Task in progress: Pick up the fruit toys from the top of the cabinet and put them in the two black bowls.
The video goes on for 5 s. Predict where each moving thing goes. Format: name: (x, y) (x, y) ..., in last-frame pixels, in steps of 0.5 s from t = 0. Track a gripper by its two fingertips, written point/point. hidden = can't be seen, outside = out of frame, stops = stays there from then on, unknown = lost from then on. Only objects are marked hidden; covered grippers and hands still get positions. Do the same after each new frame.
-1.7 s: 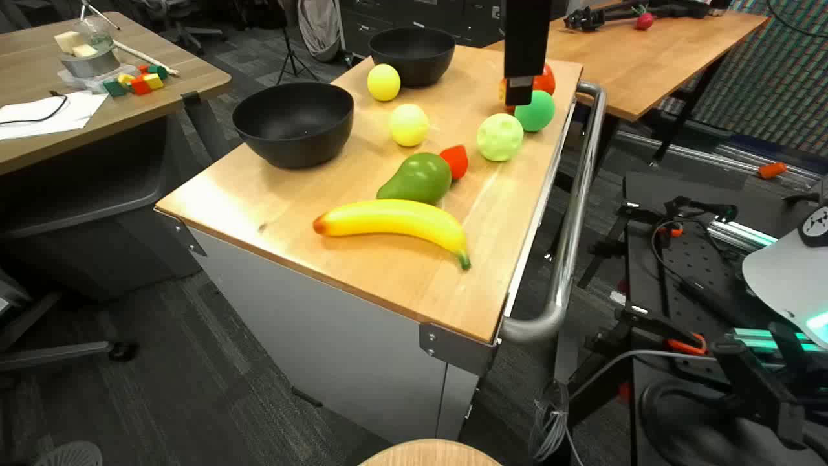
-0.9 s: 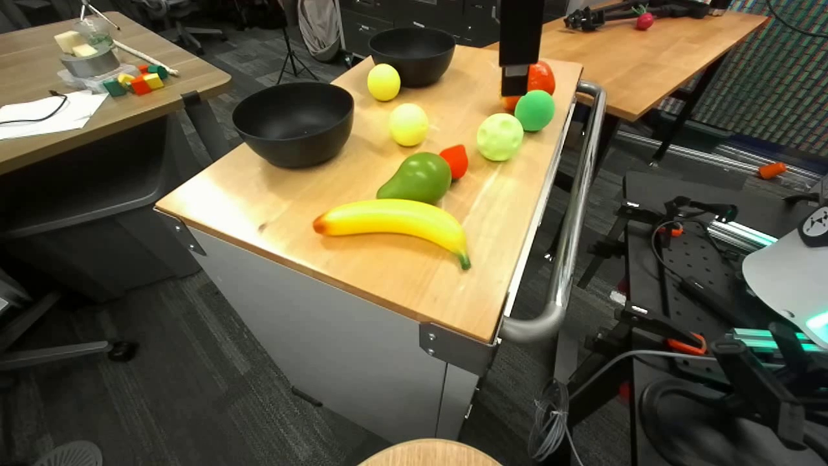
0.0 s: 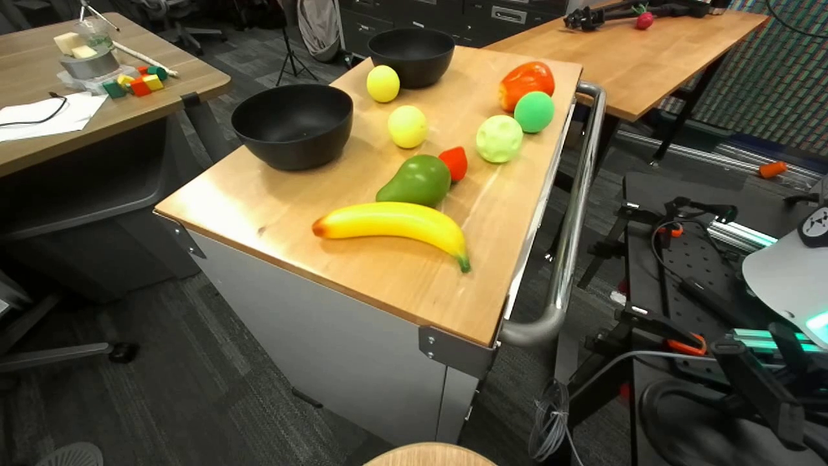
red-orange toy mango: (527, 85) (527, 85) (527, 85) (527, 85) (527, 85) (527, 85) hidden hidden hidden hidden (418, 46)
gripper: outside outside (562, 11)/(532, 13) (557, 36)/(527, 37) (555, 66)/(525, 70) (545, 87)/(515, 92) (538, 84)/(511, 89) outside (448, 1)/(420, 7) (430, 33)/(403, 41) (447, 23)/(419, 31)

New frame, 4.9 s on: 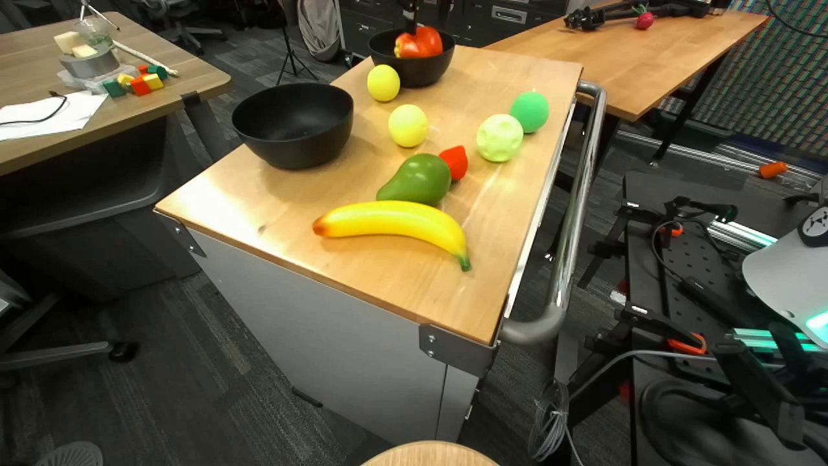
red-orange toy mango: (419, 45) (413, 50) (406, 53) stops
gripper: (441, 27)/(412, 36) outside outside outside (412, 28)/(387, 40) (414, 31)/(381, 43) (422, 3)/(376, 9) (419, 41)/(367, 38) (410, 49)/(355, 42) (411, 82)/(361, 78) (402, 90)/(355, 84)

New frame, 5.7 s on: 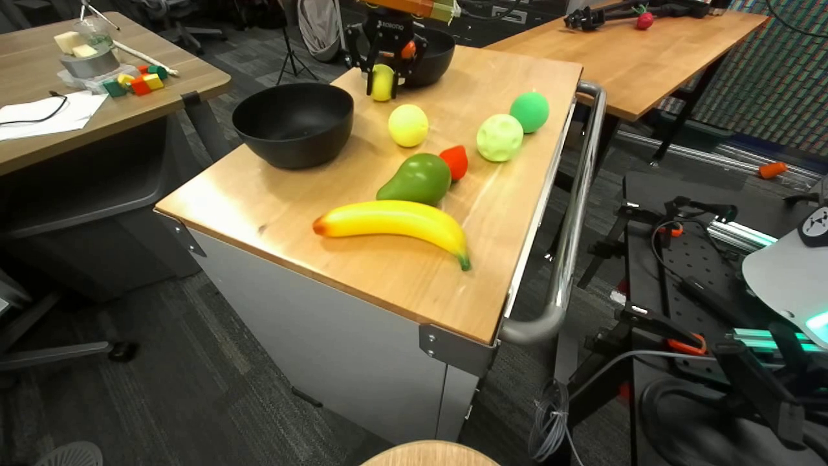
yellow toy lemon: (382, 83) (369, 57) hidden hidden (427, 50) stops
gripper: (392, 98)/(371, 95) (381, 69)/(358, 65) outside (449, 28)/(432, 32) (444, 14)/(414, 24) outside outside (451, 13)/(429, 18) (426, 80)/(405, 96) (422, 119)/(407, 137) (413, 92)/(403, 106)

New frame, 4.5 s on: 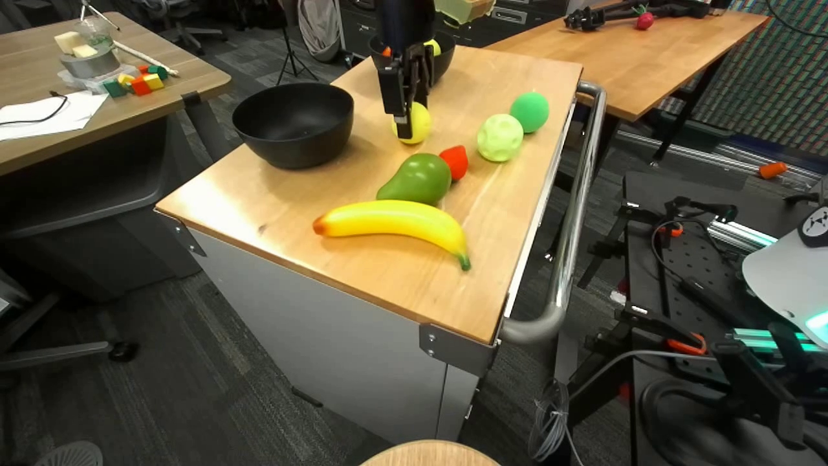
yellow toy lemon: (411, 123) hidden hidden hidden (414, 11) (413, 24) (406, 38) (402, 45) stops
gripper: (422, 121)/(407, 138) (411, 82)/(401, 97) outside outside (423, 12)/(405, 23) (425, 26)/(402, 37) (425, 15)/(392, 31) outside (536, 2)/(499, 1) (531, 36)/(496, 41) (515, 87)/(486, 103)

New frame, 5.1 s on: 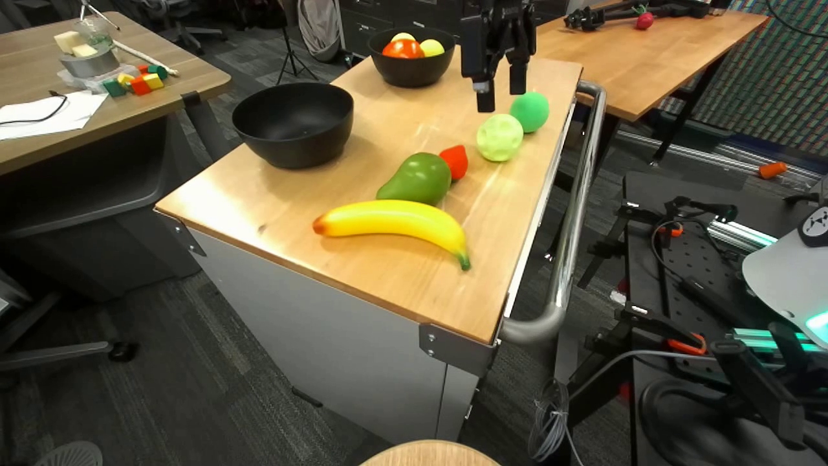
pale green bumpy toy fruit: (499, 137) (499, 137) (504, 137) (509, 136) (513, 135) (502, 130) (450, 56) (392, 23) (344, 39) (296, 55) (282, 78)
gripper: (517, 95)/(489, 112) (516, 112)/(489, 132) (504, 129)/(478, 146) (514, 128)/(486, 146) (528, 129)/(500, 150) (526, 138)/(508, 152) (479, 58)/(467, 72) (350, 4)/(341, 16) (293, 69)/(287, 76) (299, 69)/(287, 81) outside

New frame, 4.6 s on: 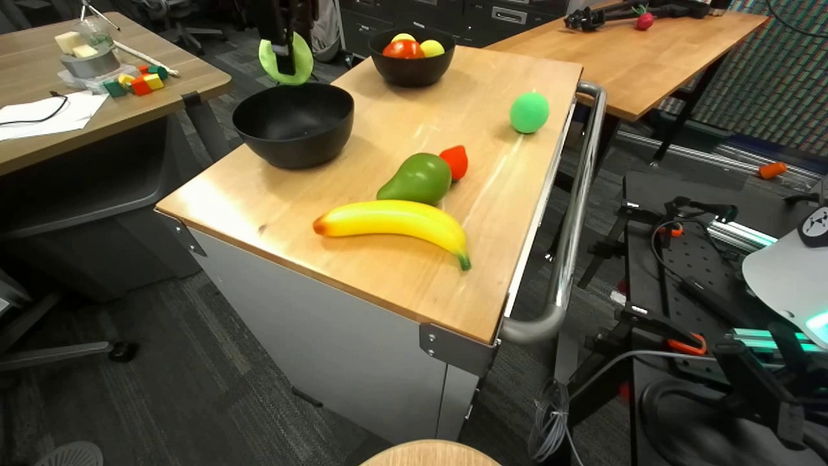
pale green bumpy toy fruit: (286, 58) (281, 83) (276, 108) (272, 131) stops
yellow toy banana: (395, 224) (395, 224) (395, 224) (395, 224) (395, 224) (395, 224) (395, 224) (393, 227) (382, 216) (325, 110) (290, 11)
gripper: (306, 58)/(290, 72) outside outside outside (345, 127)/(340, 169) (354, 158)/(355, 208) (359, 179)/(362, 224) (370, 220)/(375, 257) (356, 222)/(358, 240) (290, 85)/(295, 102) (264, 1)/(270, 17)

